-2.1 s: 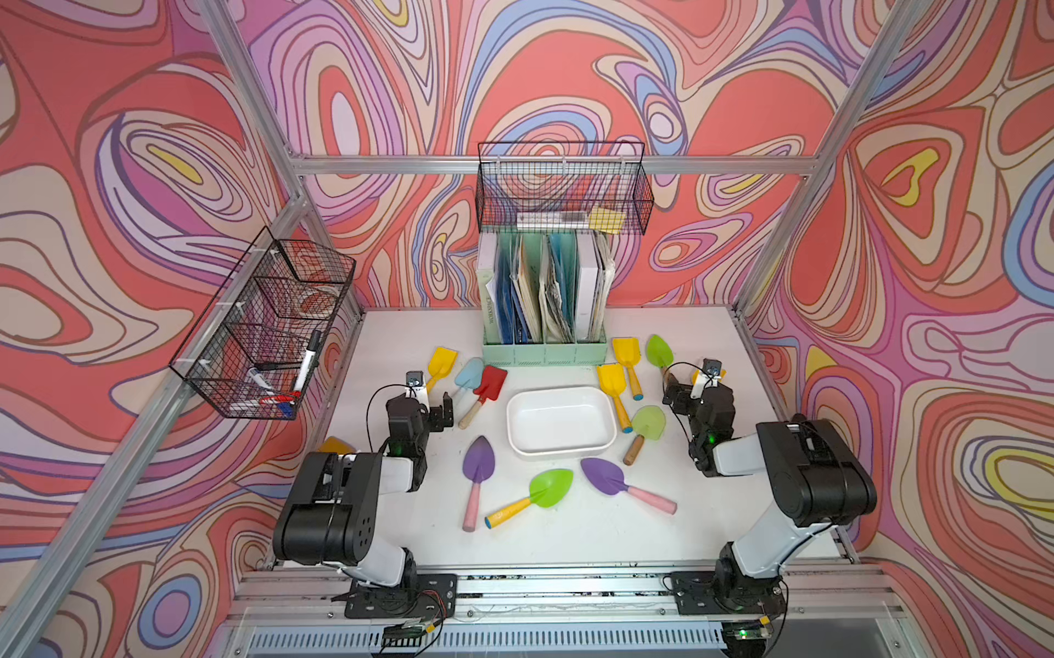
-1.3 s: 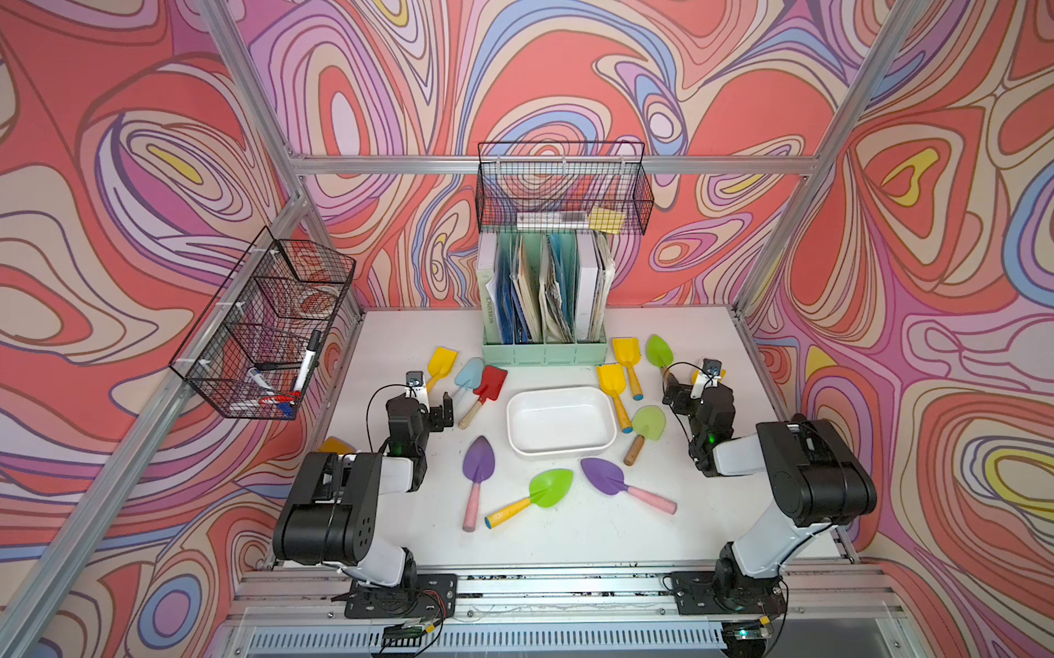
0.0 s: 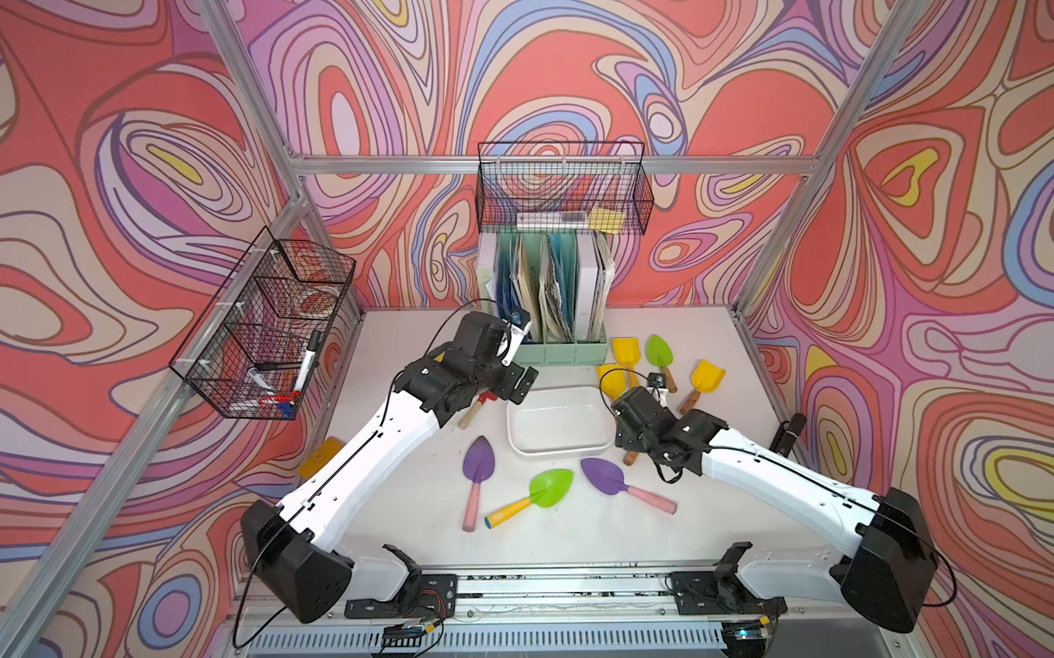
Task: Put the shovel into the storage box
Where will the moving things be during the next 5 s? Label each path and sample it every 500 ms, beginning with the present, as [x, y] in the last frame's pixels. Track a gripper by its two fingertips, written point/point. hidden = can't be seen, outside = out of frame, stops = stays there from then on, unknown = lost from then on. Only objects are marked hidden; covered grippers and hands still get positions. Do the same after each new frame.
white storage box: [562, 421] [562, 421] [562, 421] [562, 421] [561, 421] [560, 420] [560, 415] [555, 408] [550, 396] stops
robot's left gripper: [492, 348]/[531, 374] [523, 358]/[543, 397] [540, 380]/[551, 408] [554, 382]/[564, 406] [554, 384]/[563, 408] [554, 391]/[559, 406] [555, 393]/[556, 396] [539, 380]/[541, 382] [520, 385]/[523, 386] [521, 398]/[524, 398] [526, 399]/[529, 398]
robot's right gripper: [624, 427]/[662, 432] [611, 437]/[650, 446] [612, 434]/[651, 444] [613, 437]/[651, 445] [611, 439]/[649, 446] [606, 441]/[645, 447] [607, 442]/[645, 448] [609, 438]/[648, 445] [606, 428]/[644, 434] [599, 428]/[636, 431] [592, 429]/[628, 432]

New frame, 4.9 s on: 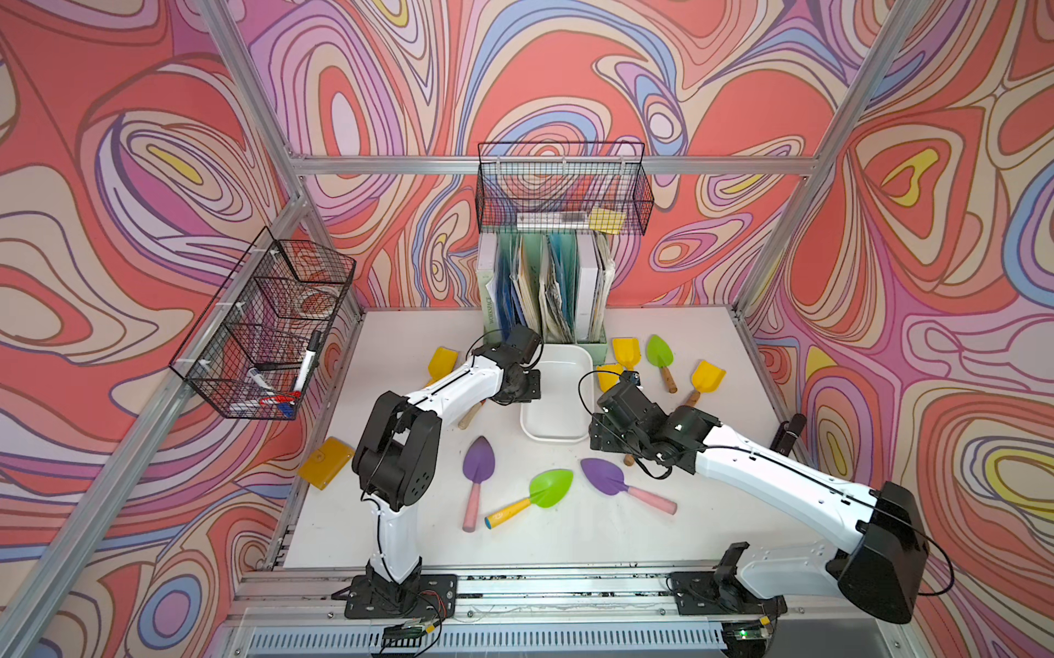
bright green shovel with wooden handle: [662, 360] [662, 360] [662, 360] [662, 360] [662, 360] [662, 360] [662, 360] [662, 361] [662, 362] [663, 353] [623, 351]
robot's left gripper: [526, 395]/[529, 395] [526, 401]/[529, 401] [527, 405]/[530, 405] [522, 403]/[533, 403] [518, 397]/[539, 396] [513, 365]/[554, 367] [518, 371]/[558, 376] [518, 371]/[558, 376] [520, 372]/[559, 377] [531, 370]/[569, 374] [546, 369]/[581, 369]
robot's right gripper: [592, 429]/[628, 432] [592, 430]/[628, 433] [591, 433]/[627, 436] [591, 435]/[627, 438] [604, 427]/[640, 433] [660, 371]/[695, 380] [659, 371]/[685, 374] [657, 380]/[674, 383] [661, 381]/[670, 382] [669, 372]/[679, 374] [625, 378]/[635, 378]

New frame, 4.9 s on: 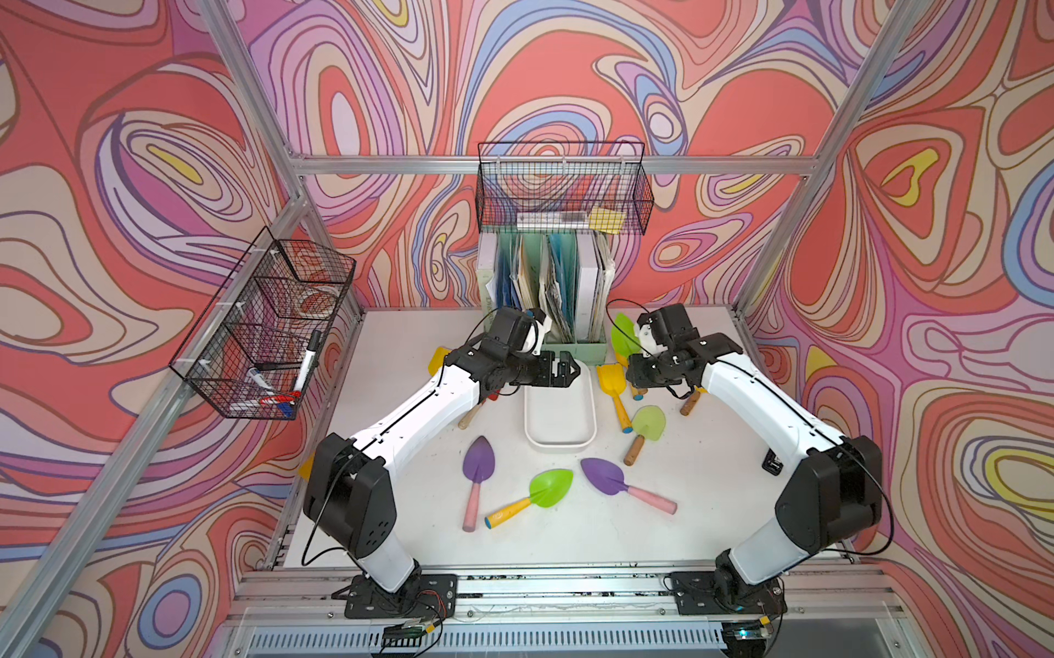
bright green shovel with wooden handle: [629, 349] [593, 361] [584, 365] [584, 365] [577, 376] [572, 386] [571, 395] [573, 395] [571, 399] stops
robot's left gripper: [544, 371]/[580, 371] [554, 361]/[586, 360] [562, 360]/[579, 359] [573, 355]/[574, 355] [568, 364]/[570, 364] [560, 370]/[562, 370] [563, 380]/[564, 380] [564, 382]/[565, 382] [563, 387]/[565, 387] [558, 388]/[572, 385] [554, 382]/[578, 380]
robot's right gripper: [629, 376]/[639, 376] [591, 395]/[601, 394] [583, 399]/[593, 397] [582, 400]/[592, 399] [578, 399]/[602, 396] [598, 416]/[621, 414] stops

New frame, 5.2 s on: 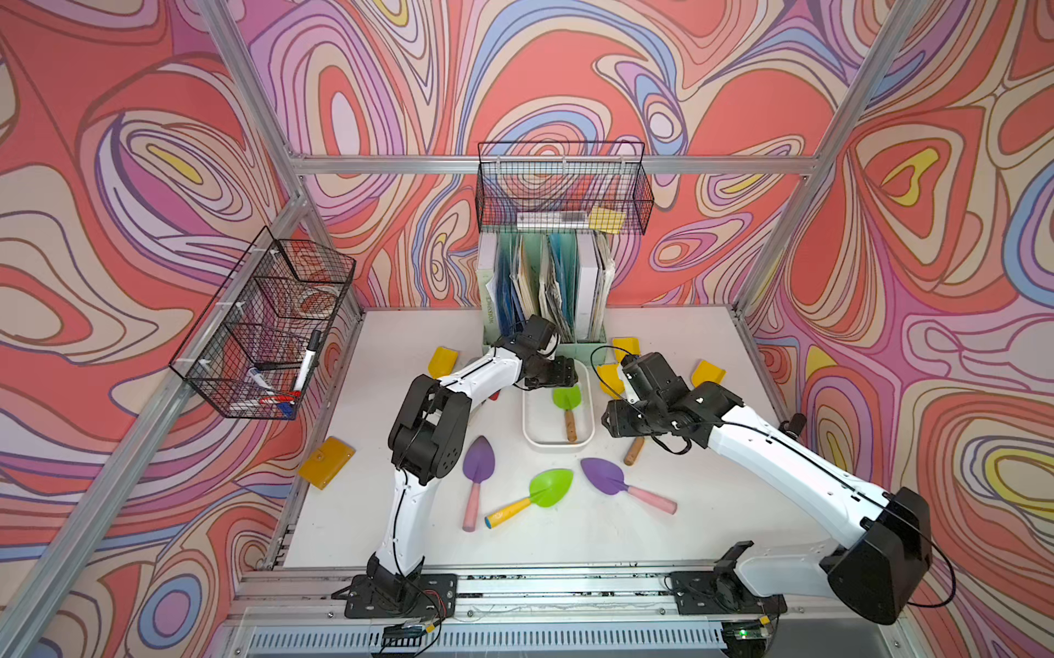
yellow shovel with wooden handle: [702, 385] hidden hidden hidden hidden hidden [614, 373] [600, 379] [593, 381] [589, 382] [583, 392]
robot's left gripper: [552, 382]/[578, 380] [553, 350]/[582, 349] [554, 372]/[584, 374] [555, 372]/[587, 377] [554, 371]/[587, 376] [560, 369]/[591, 370] [564, 368]/[596, 366] [566, 370]/[588, 367] [576, 372]/[584, 371] [580, 368]/[582, 368] [570, 375]/[572, 375]
robot's right gripper: [605, 421]/[626, 420] [647, 401]/[669, 404] [675, 402]/[700, 411] [677, 405]/[700, 415] [682, 404]/[690, 408] [667, 391]/[677, 393] [610, 412]/[619, 411] [602, 416]/[611, 415] [596, 416]/[604, 415] [591, 414]/[603, 414] [584, 408]/[607, 406]

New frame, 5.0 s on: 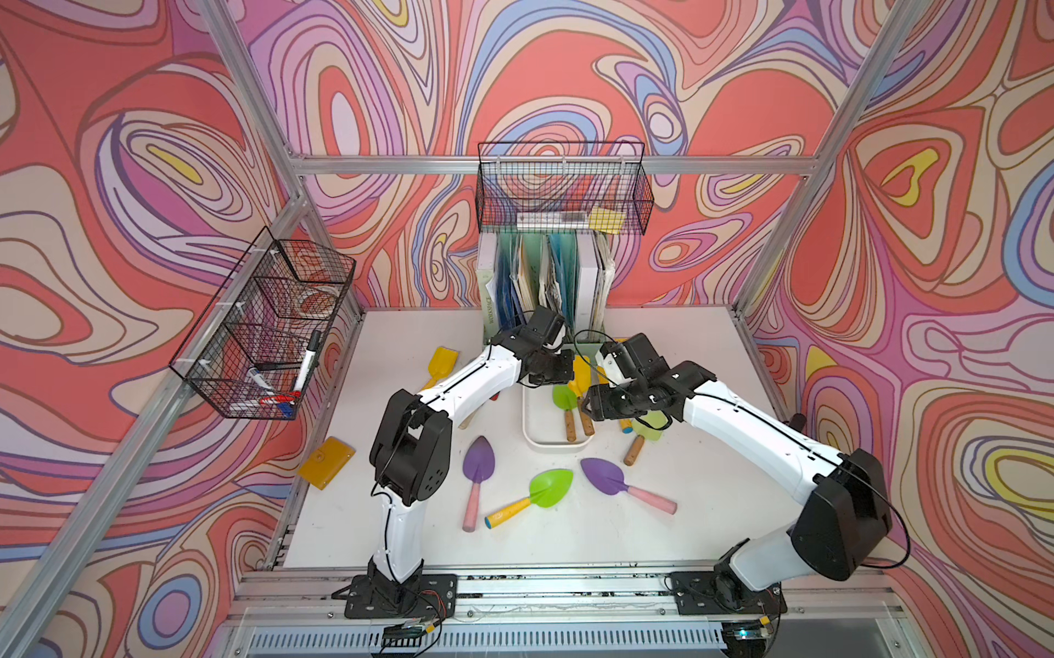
robot's left gripper: [570, 375]/[572, 375] [564, 379]/[567, 379] [563, 387]/[566, 387] [564, 393]/[567, 393] [559, 392]/[571, 392] [556, 386]/[576, 385] [552, 361]/[580, 360] stops
robot's right gripper: [584, 408]/[607, 406] [587, 410]/[610, 407] [588, 410]/[611, 407] [588, 410]/[611, 408] [588, 410]/[611, 408] [594, 409]/[617, 407] [640, 389]/[660, 391] [634, 381]/[652, 383] [628, 383]/[643, 385] stops

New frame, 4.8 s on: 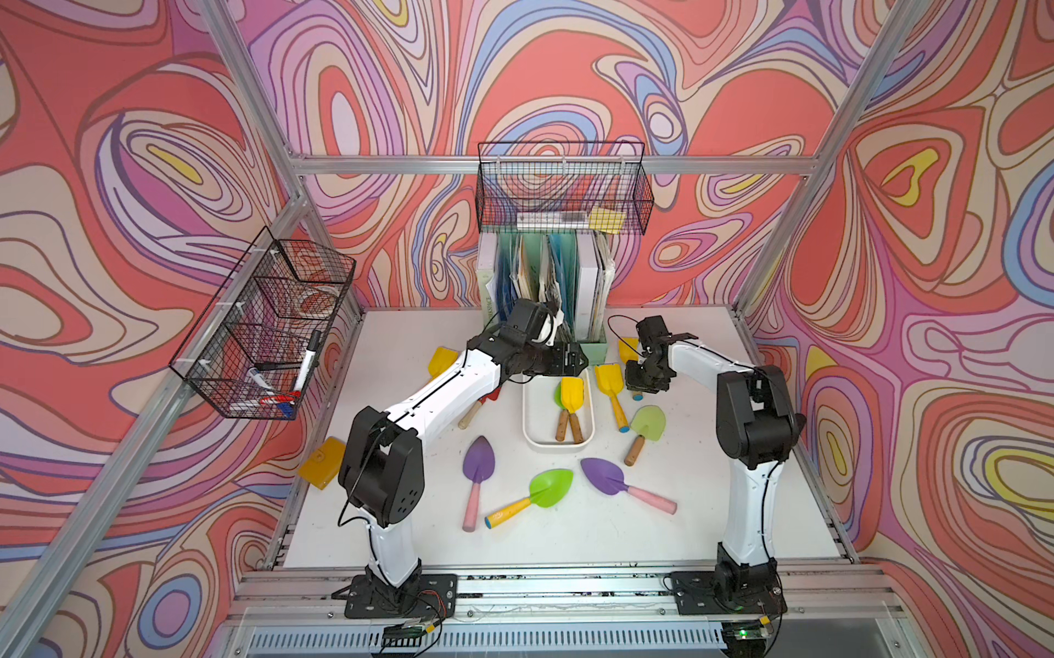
yellow shovel with blue-tipped handle: [632, 364] [642, 352] [618, 359] [604, 365] [599, 365] [596, 365] [596, 365] [578, 379] [551, 387] [547, 390] [547, 396]
robot's left gripper: [556, 364]/[587, 363] [557, 365]/[588, 363] [563, 364]/[592, 360] [574, 357]/[595, 353] [578, 356]/[590, 354] [580, 358]/[586, 357] [582, 359]/[585, 358] [567, 367]/[569, 367] [540, 373]/[542, 373] [537, 374]/[539, 374] [537, 383]/[539, 383]
robot's right gripper: [630, 387]/[640, 389] [641, 379]/[651, 380] [617, 396]/[627, 395] [603, 401]/[613, 400] [600, 399]/[610, 399] [597, 400]/[607, 399] [596, 400]/[607, 400] [591, 394]/[612, 393] stops

